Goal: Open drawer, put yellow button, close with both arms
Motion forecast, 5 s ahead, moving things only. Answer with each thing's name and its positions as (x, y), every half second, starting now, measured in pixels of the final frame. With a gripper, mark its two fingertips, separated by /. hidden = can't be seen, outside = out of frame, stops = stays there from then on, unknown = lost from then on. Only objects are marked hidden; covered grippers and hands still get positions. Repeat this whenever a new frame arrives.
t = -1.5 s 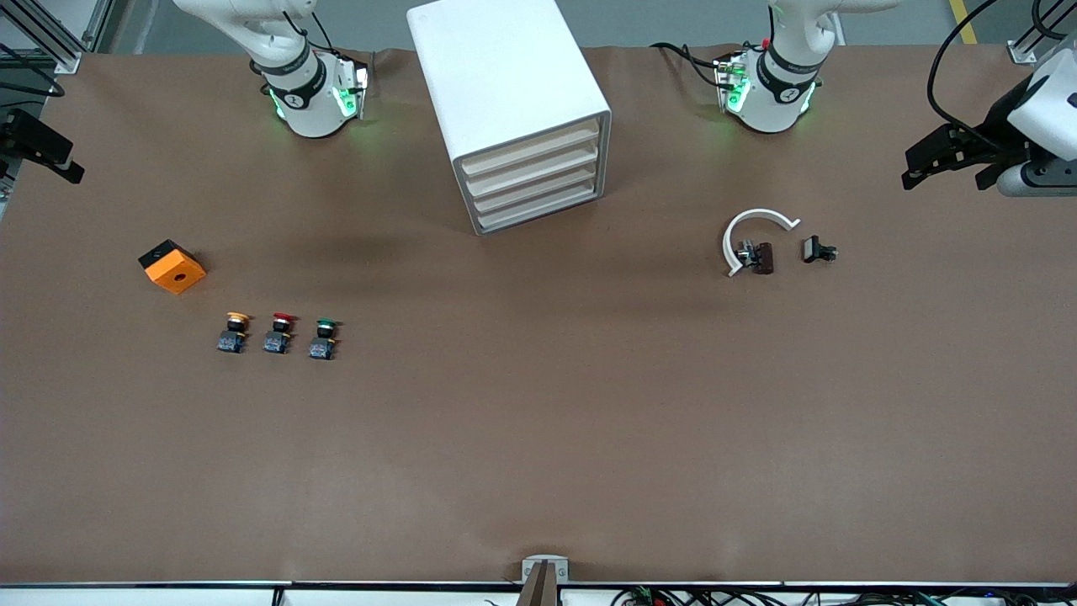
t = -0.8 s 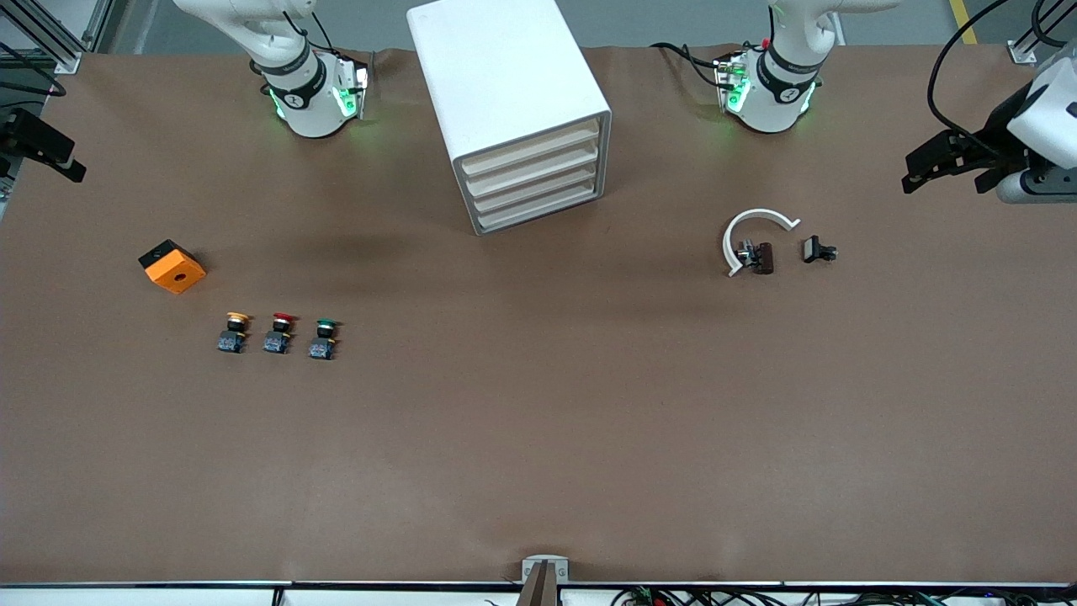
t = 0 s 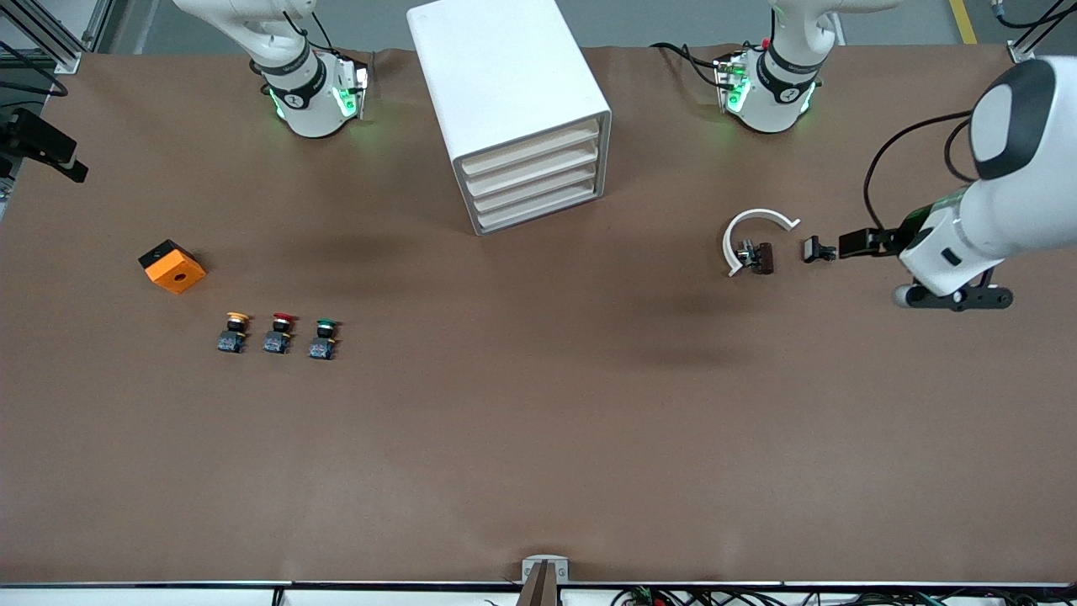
robot's left gripper: (842, 251)/(900, 251) (782, 284)/(835, 276) (725, 292)/(773, 271) (678, 287)/(720, 255) (635, 282)/(668, 241) (615, 268)/(632, 223) (606, 230)/(616, 189) (595, 188)/(602, 152) (579, 170)/(582, 136) (576, 155)/(578, 129) (568, 141)/(570, 119)
robot's right gripper: (11, 171)/(82, 176) (14, 173)/(85, 178) (46, 202)/(112, 206) (75, 239)/(135, 243) (103, 282)/(159, 286) (151, 310)/(198, 316) (183, 327)/(226, 333) (198, 335)/(239, 341) (203, 335)/(243, 343) (209, 336)/(247, 343) (223, 339)/(240, 343)

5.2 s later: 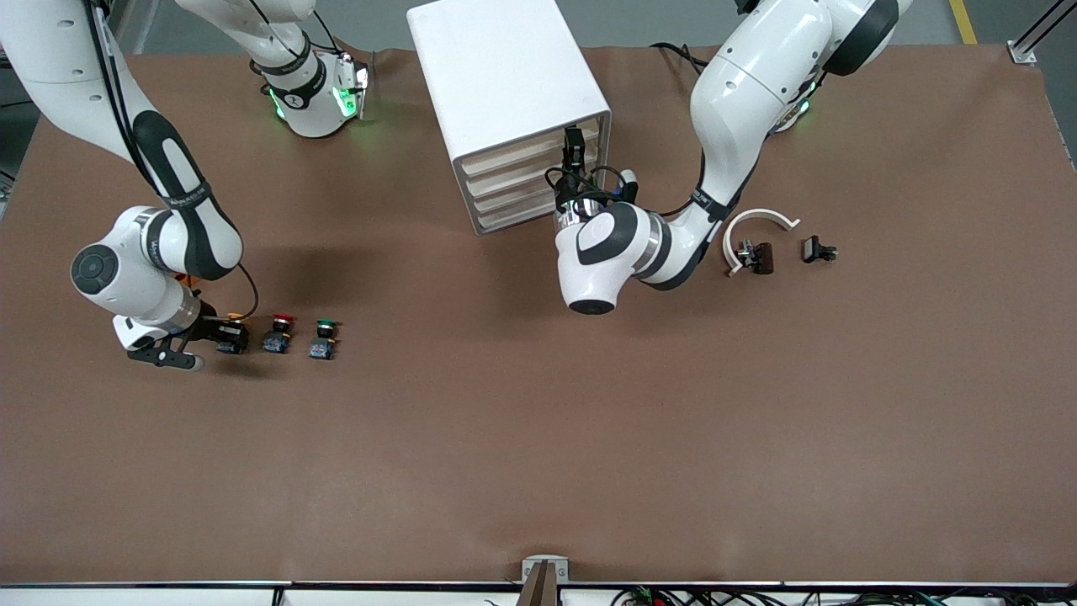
yellow push button: (234, 332) (196, 320) (154, 300) (139, 267) (164, 253) (229, 247) (293, 237) (381, 210) (456, 183) (513, 170) (544, 172)
white top drawer: (512, 81) (512, 81) (512, 81) (515, 92) (521, 111) (528, 131) (538, 156) (544, 171) stops
robot's left gripper: (566, 135)/(567, 117) (562, 129)/(563, 120) (563, 126)/(563, 123) (563, 128)/(563, 124) (574, 146)/(575, 143) (582, 161)/(583, 158) (594, 189)/(594, 185) (600, 207)/(601, 202) (599, 214)/(600, 203) (602, 230)/(604, 200) (602, 231)/(604, 200)
robot's right gripper: (222, 340)/(240, 343) (197, 336)/(215, 341) (145, 304)/(166, 309) (119, 260)/(141, 266) (160, 260)/(182, 268) (217, 252)/(238, 264) (276, 244)/(295, 258) (373, 216)/(390, 232) (443, 188)/(460, 203) (498, 174)/(513, 189) (539, 178)/(553, 192)

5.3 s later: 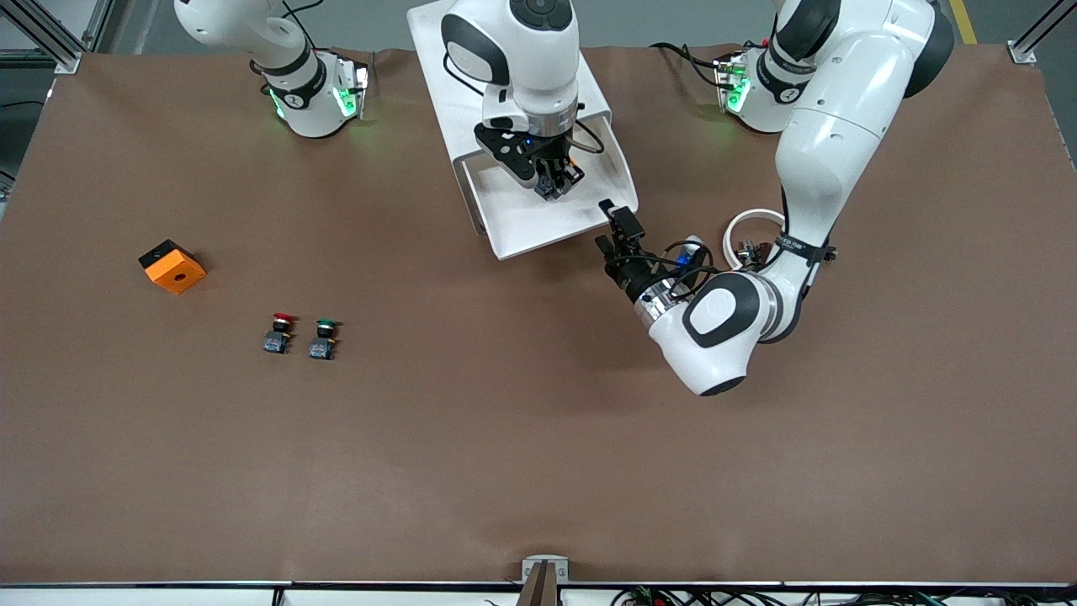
robot's left gripper: (599, 231)/(602, 199) (595, 235)/(605, 197) (607, 238)/(630, 194) (613, 263)/(647, 220) (611, 272)/(654, 240) (611, 287)/(660, 266) (591, 287)/(642, 272) (566, 282)/(618, 272) (558, 266)/(610, 259) (554, 255)/(605, 249) (547, 239)/(597, 233)
robot's right gripper: (542, 182)/(557, 195) (540, 188)/(555, 202) (537, 189)/(562, 212) (488, 196)/(527, 229) (344, 214)/(397, 241) (189, 242)/(251, 254) (62, 252)/(126, 254) (33, 234)/(100, 237) (26, 226)/(94, 229) outside/(64, 189) outside/(68, 169)

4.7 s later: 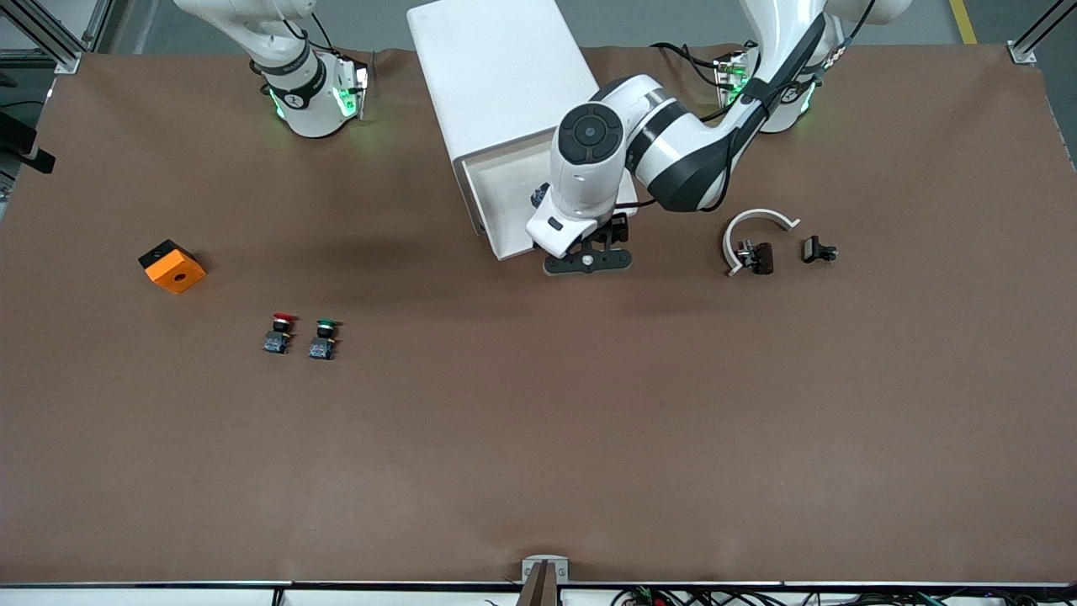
yellow push button: (550, 189) (543, 178) (536, 167) (531, 158) (526, 146) hidden hidden hidden hidden hidden hidden
white top drawer: (545, 175) (539, 160) (533, 146) (527, 133) (521, 115) (517, 99) (512, 85) stops
robot's left gripper: (553, 248)/(603, 243) (544, 234)/(594, 228) (535, 220)/(583, 210) (529, 210)/(576, 196) (520, 193)/(565, 177) (514, 183)/(556, 163) (510, 180)/(551, 157) (511, 180)/(550, 156) (513, 190)/(553, 165) (549, 240)/(589, 212) (630, 261)/(677, 239)
robot's right gripper: outside/(51, 168) (2, 168)/(73, 169) (11, 170)/(82, 171) (23, 159)/(92, 160) stops

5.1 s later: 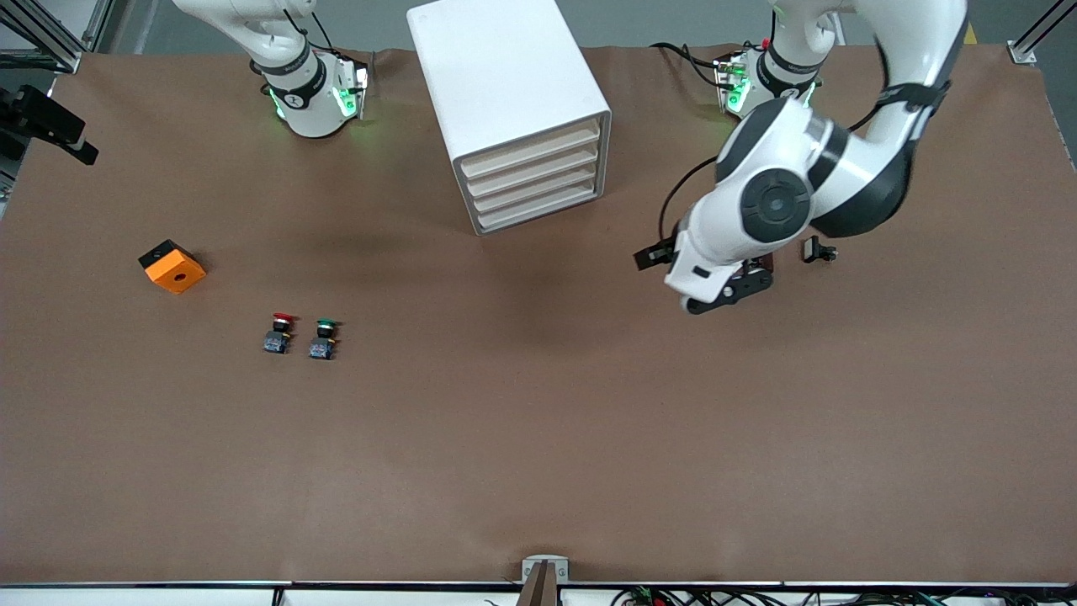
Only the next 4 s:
robot's left gripper: (646, 257)/(695, 237) (723, 237)/(779, 226) (765, 217)/(825, 213) (786, 207)/(847, 207) (847, 184)/(910, 187) (867, 167)/(933, 171) (888, 164)/(960, 167) stops

